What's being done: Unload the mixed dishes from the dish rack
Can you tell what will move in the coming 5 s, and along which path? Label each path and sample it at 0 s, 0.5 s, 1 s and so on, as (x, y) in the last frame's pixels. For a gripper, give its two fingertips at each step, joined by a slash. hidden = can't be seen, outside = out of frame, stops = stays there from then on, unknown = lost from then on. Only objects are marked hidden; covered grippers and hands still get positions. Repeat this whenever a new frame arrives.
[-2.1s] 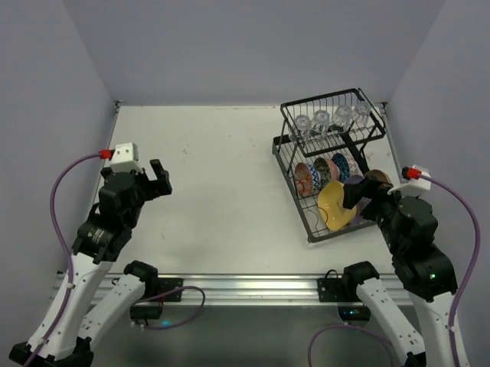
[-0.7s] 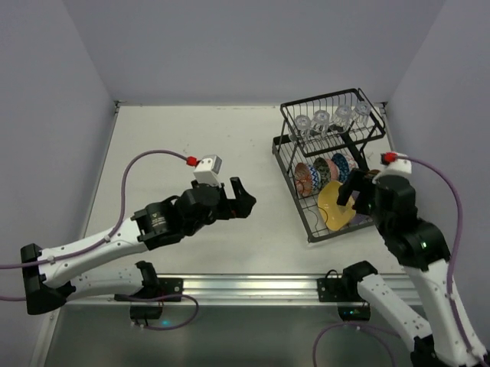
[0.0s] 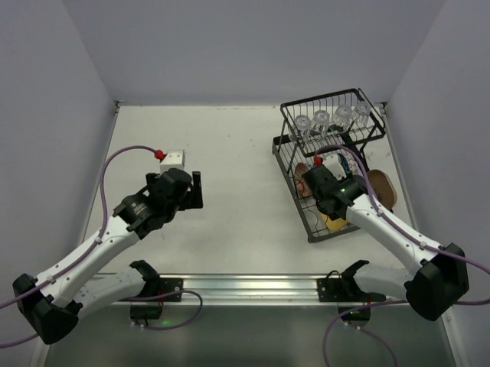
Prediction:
yellow square plate: (336, 206) (336, 206) (336, 205) (336, 204) (336, 200) (335, 193) (310, 181) (275, 185) (275, 184) (265, 187) (258, 184)
robot's left gripper: (168, 194)/(197, 193) (167, 191)/(196, 191) (167, 190)/(196, 190) (167, 190)/(196, 190) (166, 190)/(195, 190) (166, 190)/(196, 190) (203, 186)/(229, 189) (223, 188)/(248, 193) (222, 185)/(248, 191) (232, 182)/(247, 186) (237, 178)/(237, 178)
robot's right gripper: (347, 200)/(359, 196) (350, 196)/(353, 195) (353, 196)/(353, 196) (353, 195)/(353, 195) (362, 191)/(362, 191) (362, 192)/(362, 192) (324, 187)/(324, 187) (294, 190)/(294, 190) (296, 190)/(296, 190) (283, 190)/(283, 190) (275, 189)/(300, 189)

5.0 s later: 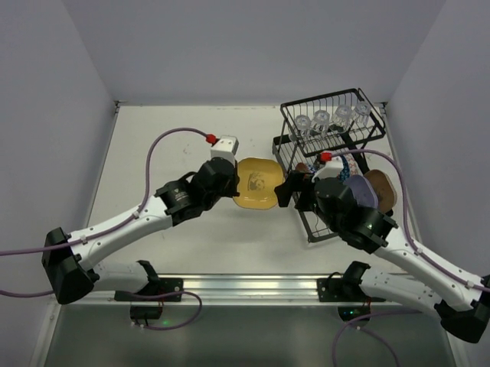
yellow square plate: (257, 183) (240, 176) (240, 171) stops
robot's left gripper: (236, 177)/(236, 177) (222, 177)/(222, 177) (224, 171)/(224, 171) (210, 176)/(225, 175) (179, 166)/(206, 164) (173, 186)/(200, 189) stops
robot's right gripper: (277, 188)/(303, 189) (335, 194)/(362, 199) (332, 200)/(362, 202) (328, 197)/(360, 196) (348, 199)/(377, 191) (359, 193)/(372, 188) (365, 192)/(373, 188) (370, 189)/(373, 187) (372, 187)/(372, 187) (375, 184)/(375, 184) (376, 185)/(376, 185)

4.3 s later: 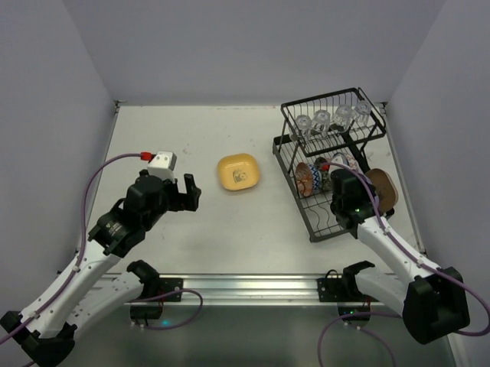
purple square plate: (359, 197) hidden hidden (353, 186) (321, 198) (284, 203) (280, 198) (265, 188) (237, 163) (240, 161) (239, 166)
robot's left gripper: (172, 187)/(200, 191) (171, 187)/(199, 191) (171, 188)/(199, 191) (172, 187)/(200, 191) (229, 188)/(252, 196) (252, 188)/(273, 194) (259, 190)/(262, 190) (242, 176)/(242, 176) (218, 160)/(218, 160) (223, 158)/(223, 158) (215, 162)/(229, 158)
robot's right gripper: (373, 186)/(373, 186) (378, 184)/(378, 184) (373, 188)/(373, 188) (378, 183)/(378, 183) (346, 199)/(346, 199) (306, 205)/(306, 205) (301, 200)/(301, 200) (306, 193)/(333, 196) (340, 193)/(367, 199) (344, 196)/(372, 202) (338, 196)/(368, 201)

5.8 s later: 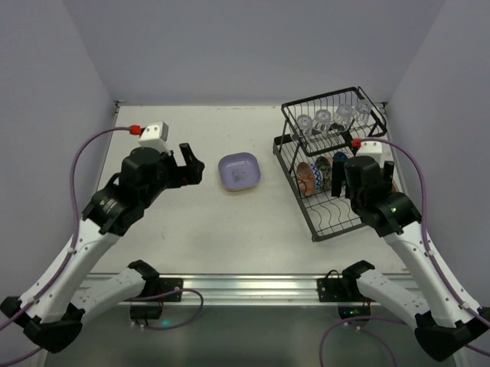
brown square plate: (377, 190) hidden (377, 190) (377, 190) hidden hidden (381, 184) (382, 177) (381, 165) (340, 178) (312, 186)
robot's left gripper: (175, 167)/(203, 165) (173, 193)/(200, 195) (174, 193)/(201, 197) (175, 194)/(203, 200) (174, 195)/(202, 200) (173, 195)/(201, 199) (174, 195)/(202, 199) (172, 194)/(201, 199) (173, 195)/(201, 199) (211, 187)/(237, 194) (257, 170)/(285, 184)
robot's right gripper: (343, 182)/(375, 183) (372, 191)/(398, 186) (385, 184)/(405, 179) (391, 181)/(398, 179) (392, 181)/(397, 179) (397, 182)/(397, 182) (400, 178)/(400, 178) (405, 175)/(405, 175) (409, 173)/(409, 173) (355, 191)/(355, 191) (326, 194)/(326, 194)

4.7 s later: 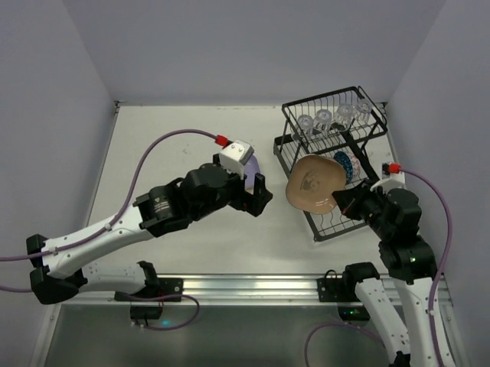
brown square plate: (315, 184) (309, 186) (307, 184) (247, 161) (231, 157) (237, 166) (238, 170) stops
robot's left gripper: (244, 180)/(270, 194) (269, 170)/(293, 182) (287, 172)/(287, 172) (226, 161)/(226, 161) (210, 155)/(210, 155) (218, 161)/(219, 161) (203, 154)/(228, 148) (162, 162)/(191, 158) (162, 187)/(191, 186) stops
robot's right gripper: (334, 193)/(334, 193) (328, 194)/(328, 194) (329, 194)/(329, 194) (331, 195)/(357, 198) (339, 197)/(367, 201) (339, 198)/(367, 201) (336, 195)/(364, 199) (334, 188)/(363, 193) (329, 184)/(358, 187) (356, 179)/(375, 195) (358, 170)/(364, 191)

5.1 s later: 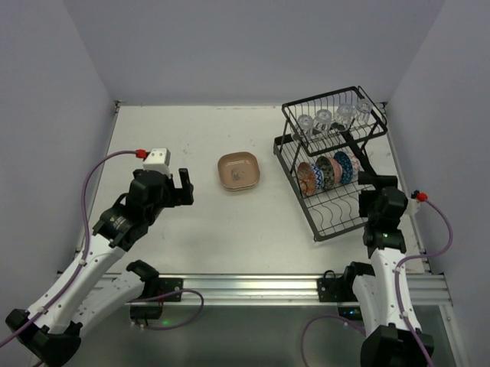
robot's left gripper: (163, 187)/(192, 187) (172, 189)/(199, 190) (177, 189)/(204, 190) (255, 199)/(279, 202) (303, 181)/(318, 183) (315, 170)/(326, 171) (312, 170)/(323, 169) (310, 178)/(319, 178) (312, 182)/(321, 181) (319, 178)/(322, 178) (322, 175)/(322, 175)
robot's right gripper: (361, 172)/(361, 193) (358, 166)/(372, 180) (347, 173)/(364, 179) (355, 176)/(379, 190) (363, 196)/(386, 204) (359, 202)/(384, 207) (358, 203)/(383, 207) (357, 203)/(382, 207) (355, 204)/(380, 208) stops

